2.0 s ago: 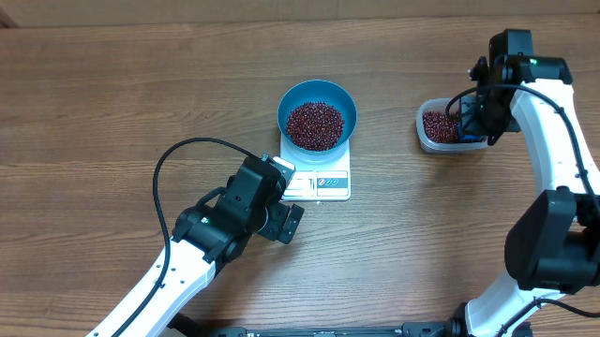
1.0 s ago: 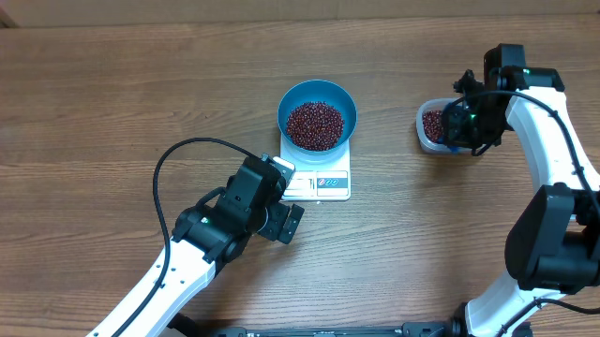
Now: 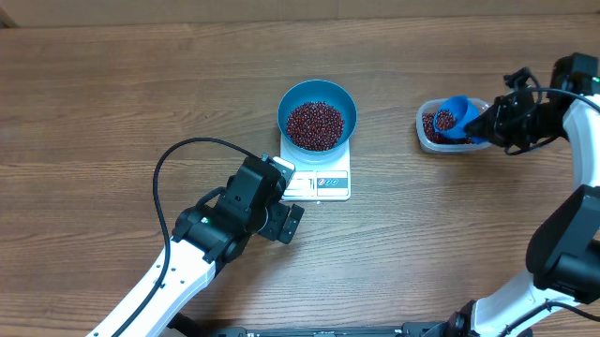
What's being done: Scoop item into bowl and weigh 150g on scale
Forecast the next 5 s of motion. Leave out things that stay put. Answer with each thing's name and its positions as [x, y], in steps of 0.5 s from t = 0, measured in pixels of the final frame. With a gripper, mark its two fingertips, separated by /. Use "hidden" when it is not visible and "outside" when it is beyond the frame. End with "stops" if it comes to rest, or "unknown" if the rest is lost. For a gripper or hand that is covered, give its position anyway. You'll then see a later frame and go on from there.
blue plastic scoop: [458, 119] [478, 114] [444, 98] [384, 99] [364, 103] [356, 102] [351, 100] [346, 98] [344, 96] [345, 92] [346, 90]
robot's right gripper: [468, 129]/[468, 129] [488, 127]/[488, 127] [457, 112]/[457, 112] [403, 112]/[403, 112] [378, 116]/[378, 116] [367, 123]/[367, 123] [363, 114]/[363, 114] [356, 114]/[356, 114] [357, 111]/[357, 111] [358, 108]/[358, 108] [362, 104]/[362, 104]

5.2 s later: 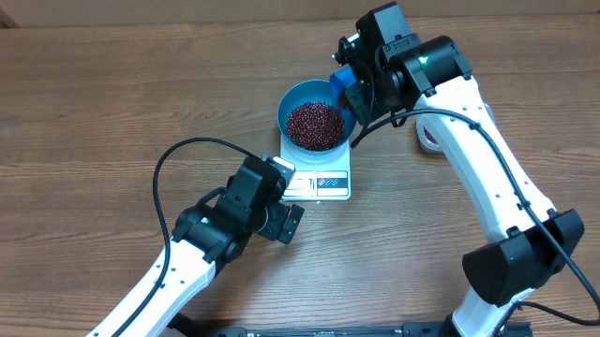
blue plastic scoop: [347, 89] [341, 89] hidden hidden hidden [360, 79] [404, 72] [461, 72] [476, 95] [475, 111] [434, 98]
robot's right gripper: [362, 103]/[362, 103] [356, 103]/[356, 103] [351, 99]/[351, 99] [351, 98]/[351, 98] [349, 100]/[349, 100] [375, 95]/[375, 95] [414, 83]/[414, 83] [479, 84]/[479, 84] [485, 109]/[485, 109] [480, 121]/[480, 121] [470, 71]/[470, 71]

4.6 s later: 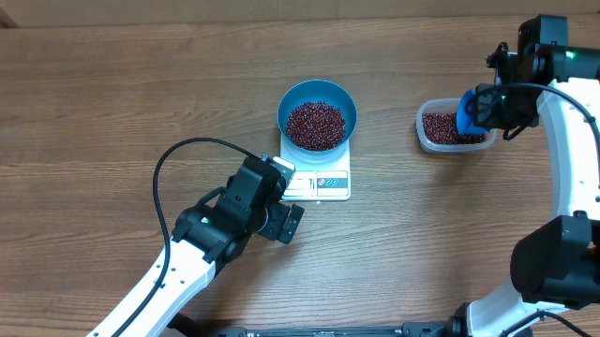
blue plastic scoop: [474, 113] [424, 94] [373, 75] [346, 74] [336, 86] [328, 95] hidden hidden [322, 106] [324, 109] [327, 113]
robot's right gripper: [480, 121]/[480, 121] [449, 64]/[449, 64] [376, 75]/[376, 75] [363, 95]/[363, 95] [349, 106]/[349, 106] [341, 108]/[341, 108] [342, 114]/[342, 114] [337, 117]/[337, 117] [332, 121]/[332, 121] [332, 124]/[332, 124] [344, 117]/[344, 117]

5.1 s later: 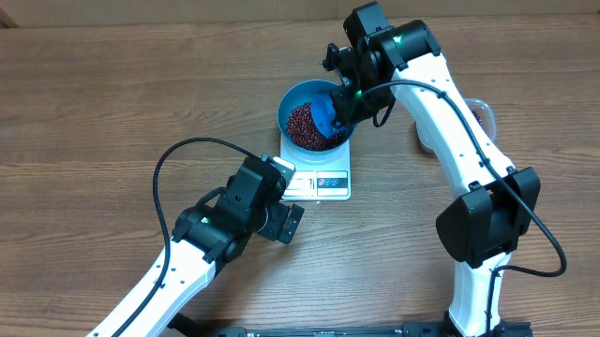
blue plastic scoop: [327, 113] [329, 105] [330, 102] [329, 101] [327, 98] [326, 97] [328, 100] [324, 105] [327, 102] [331, 99] [355, 92]

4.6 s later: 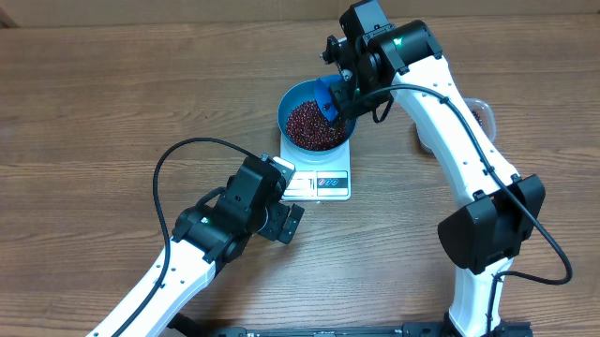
blue plastic scoop: [332, 98] [361, 91] [390, 83] [419, 76] [491, 102] [503, 103] [489, 100] [480, 102] [472, 104] [472, 97] [470, 104]
robot's right gripper: [345, 109]/[345, 109] [340, 112]/[340, 112] [374, 95]/[374, 95] [437, 90]/[437, 90] [495, 107]/[495, 107] [505, 107]/[505, 107] [490, 103]/[490, 103] [489, 104]/[489, 104] [474, 107]/[474, 107] [480, 98]/[480, 98] [473, 105]/[473, 105]

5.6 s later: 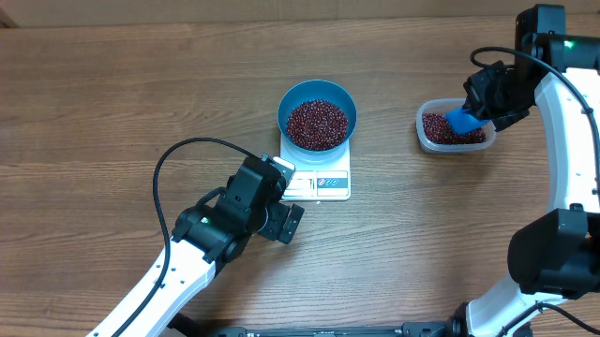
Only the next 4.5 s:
blue plastic scoop: [465, 119] [464, 121] [464, 123] [463, 125] [458, 127] [454, 128] stops
robot's right gripper: [467, 111]/[467, 111] [464, 112]/[464, 112] [465, 110]/[465, 110] [463, 116]/[464, 117] [458, 114]/[465, 127] [451, 101]/[481, 137] [468, 106]/[501, 141] [455, 123]/[488, 148] [453, 129]/[473, 148] [448, 133]/[468, 147]

